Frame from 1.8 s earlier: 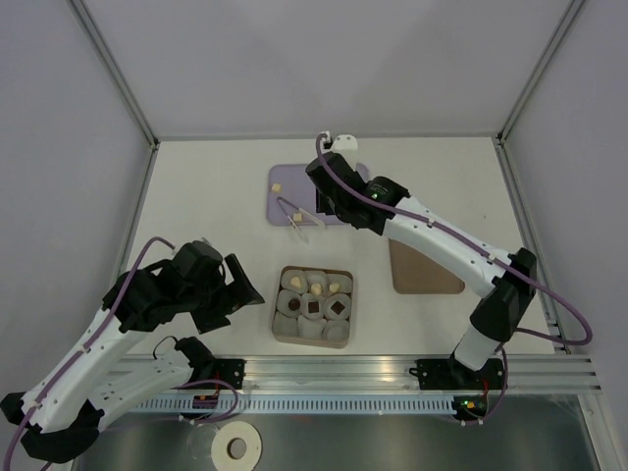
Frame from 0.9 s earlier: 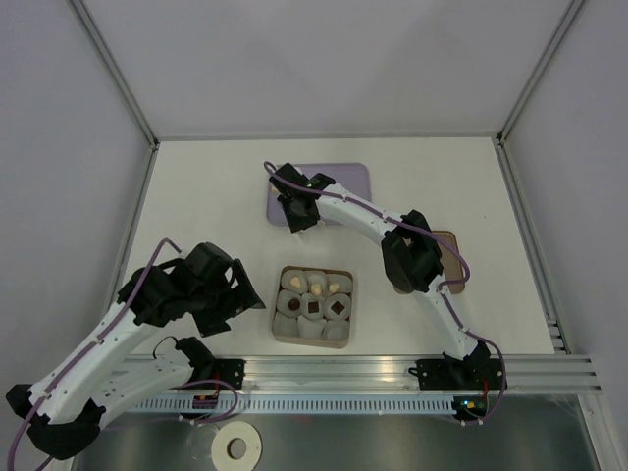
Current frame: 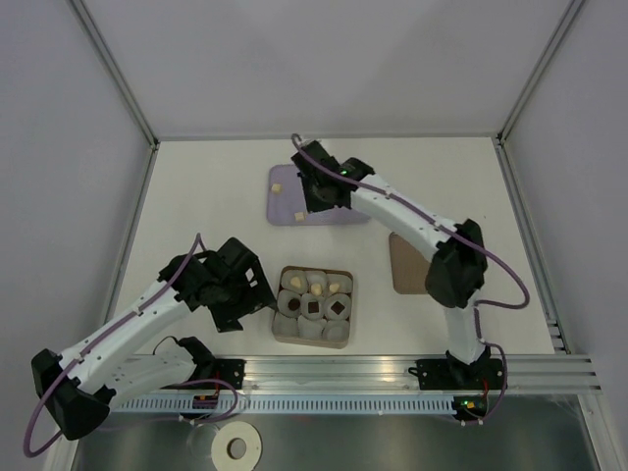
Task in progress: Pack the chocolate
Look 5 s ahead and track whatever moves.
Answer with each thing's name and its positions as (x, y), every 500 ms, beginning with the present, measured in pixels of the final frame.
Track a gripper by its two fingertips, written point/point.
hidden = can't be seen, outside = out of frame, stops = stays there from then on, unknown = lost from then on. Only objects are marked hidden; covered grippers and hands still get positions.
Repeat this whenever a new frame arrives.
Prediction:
metal tongs with white tips: hidden (412, 182) (414, 186) (414, 186) (417, 191) (430, 206) (432, 208) (432, 208) (431, 201) stops
robot's left gripper: (243, 326)/(276, 308) (240, 319)/(274, 301) (235, 311)/(270, 293) (237, 310)/(272, 294) (238, 313)/(273, 297) (238, 312)/(272, 296) (236, 315)/(270, 299) (235, 319)/(269, 303) stops
robot's right gripper: (315, 206)/(315, 206) (412, 179)/(412, 179) (386, 180)/(403, 190) (404, 124)/(426, 136) (391, 155)/(413, 165) (425, 189)/(451, 199) (425, 196)/(455, 199) (396, 220)/(424, 223) (381, 202)/(408, 207) (381, 177)/(408, 180) (409, 191)/(436, 181)

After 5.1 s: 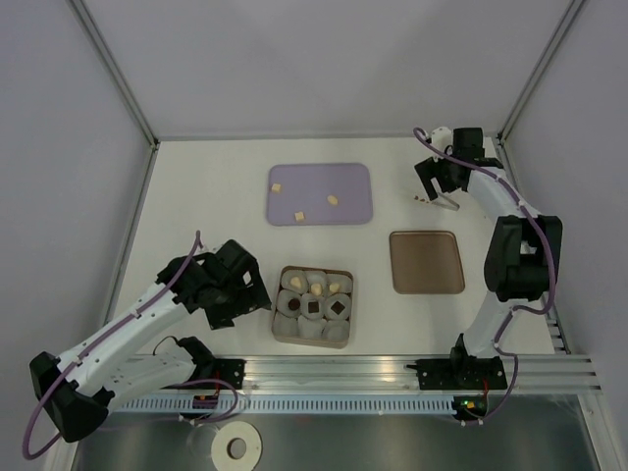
metal tongs with white tips: (430, 198) (430, 198) (430, 198) (427, 194) (420, 193) (410, 199) (360, 205) (348, 209) (341, 209) (341, 207) (343, 275)
oval white chocolate: (333, 200) (333, 200) (333, 200) (333, 200) (333, 200) (333, 200) (333, 200) (333, 200) hidden (330, 197) (323, 263)
robot's left gripper: (234, 322)/(268, 307) (233, 317)/(268, 307) (232, 313)/(267, 304) (232, 310)/(268, 301) (230, 308)/(266, 298) (233, 302)/(269, 288) (237, 305)/(273, 290) (238, 307)/(273, 290) (238, 307)/(273, 290) (237, 308)/(271, 290) (239, 312)/(274, 295)
robot's right gripper: (427, 192)/(453, 178) (428, 197)/(449, 182) (427, 204)/(444, 193) (424, 201)/(437, 196) (421, 199)/(427, 197) (409, 200)/(417, 200) (351, 212)/(361, 211) (345, 221)/(354, 219) (338, 219)/(345, 217) (338, 216)/(344, 214) (332, 282)/(338, 277)

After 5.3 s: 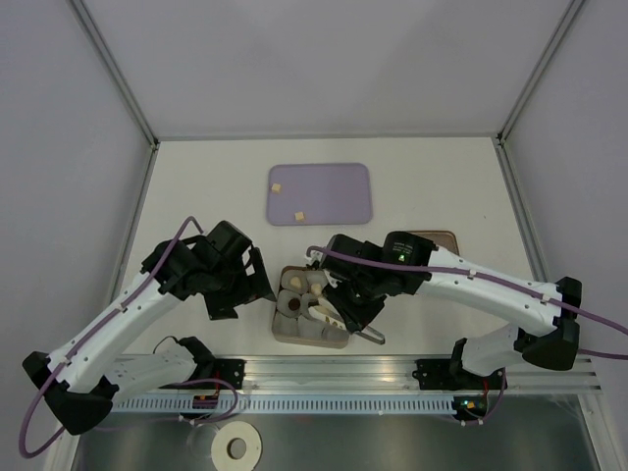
metal tongs with white tips: (345, 322) (353, 337) (353, 338) (339, 337) (332, 333) (323, 307) (305, 213) (305, 218) (305, 223) (305, 263) (305, 306)
oval white chocolate: (318, 309) (327, 328) (329, 329) (316, 328) (311, 328) (313, 333) (313, 333) (313, 333) (313, 333) hidden hidden
robot's left gripper: (238, 314)/(274, 298) (235, 318)/(271, 303) (234, 322)/(269, 305) stops
robot's right gripper: (350, 330)/(355, 324) (357, 346)/(362, 340) (359, 347)/(365, 341) (342, 345)/(348, 339) (334, 343)/(341, 335) (321, 328)/(328, 321) (302, 220)/(310, 217) (307, 231)/(316, 228) (305, 236)/(312, 233) (305, 221)/(312, 218) (311, 315)/(317, 309)

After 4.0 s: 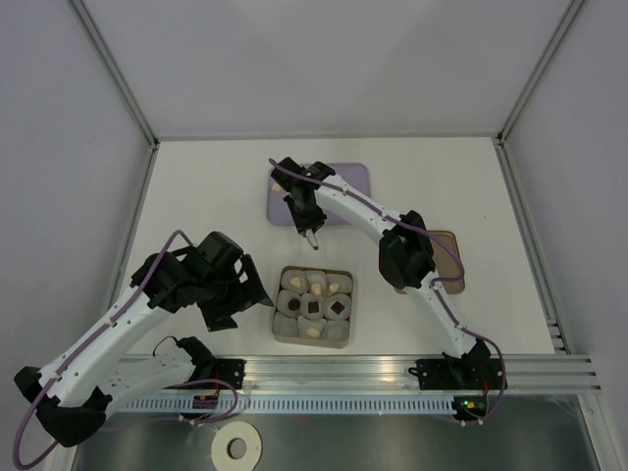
metal tongs with white tips: (305, 224) (305, 266) (305, 309) (304, 331) (302, 328) (295, 295) (291, 214) (293, 188) (291, 195) (286, 193) (294, 194)
robot's right gripper: (305, 235)/(311, 233) (308, 219)/(315, 216) (314, 326)/(319, 320) (305, 340)/(310, 335) (303, 338)/(311, 330) (285, 310)/(292, 304) (298, 197)/(306, 194) (293, 204)/(301, 200) (290, 206)/(299, 201) (286, 200)/(292, 198) (295, 206)/(301, 203)

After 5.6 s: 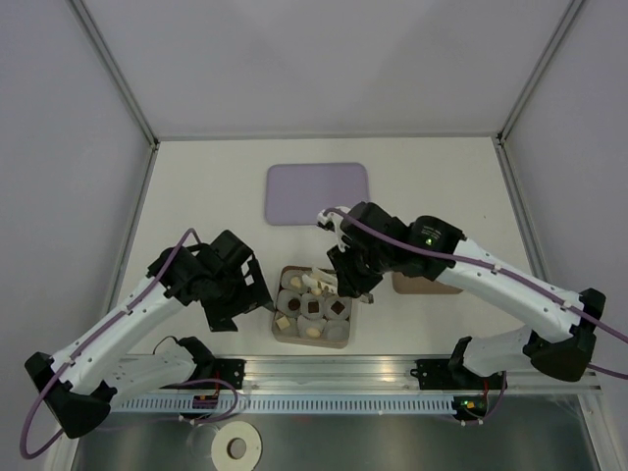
metal tongs with white tips: (337, 288) (352, 322) (353, 329) (350, 328) (336, 278) (381, 180) (394, 189) stops
square white chocolate: (313, 278) (333, 316) (336, 325) (337, 332) stops
bronze square tin lid: (427, 262) (427, 262) (427, 262) (427, 262) (427, 262) (427, 262) (427, 262) (427, 262) (427, 262) (423, 259) (392, 239)
robot's left gripper: (238, 327)/(273, 310) (237, 327)/(272, 310) (236, 326)/(271, 309) (236, 326)/(271, 309) (236, 326)/(271, 309) (240, 329)/(275, 312) (245, 327)/(280, 310) (246, 325)/(282, 309) (245, 326)/(281, 310) (242, 327)/(278, 311) (262, 285)/(295, 268)
robot's right gripper: (340, 293)/(345, 288) (355, 328)/(361, 324) (357, 335)/(363, 331) (353, 335)/(362, 328) (333, 290)/(339, 286) (374, 193)/(380, 193) (383, 192)/(408, 192) (416, 215)/(448, 218) (454, 248)/(478, 258) (457, 266)/(457, 266) (459, 232)/(459, 232)

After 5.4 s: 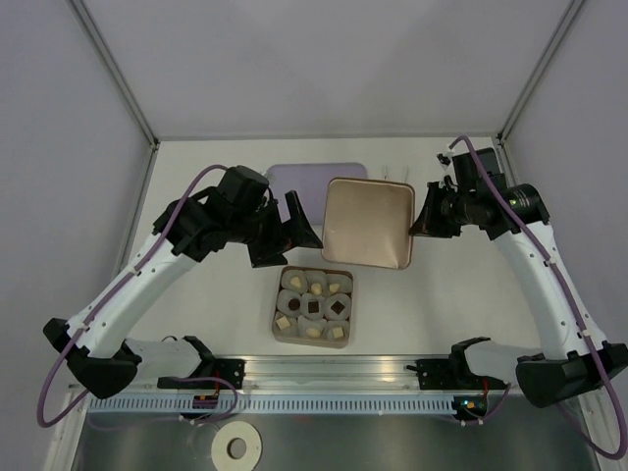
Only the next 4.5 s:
bronze square tin lid: (368, 223) (351, 233) (335, 244) (320, 252) (320, 263) (318, 282) (302, 302) (313, 305) (318, 298) (317, 298)
robot's left gripper: (288, 260)/(321, 245) (306, 244)/(322, 236) (306, 245)/(309, 242) (299, 230)/(302, 226) (298, 233)/(301, 227) (275, 235)/(301, 204) (248, 262)/(278, 240) (249, 293)/(279, 273) (256, 300)/(286, 283) (257, 304)/(287, 287)
robot's right gripper: (410, 232)/(410, 232) (383, 250)/(383, 250) (359, 239)/(388, 228) (305, 284)/(325, 245) (308, 251)/(310, 247) (325, 267)/(327, 265) (316, 279)/(318, 279) (332, 281)/(334, 282) (338, 280)/(341, 281) (346, 279)/(355, 282)

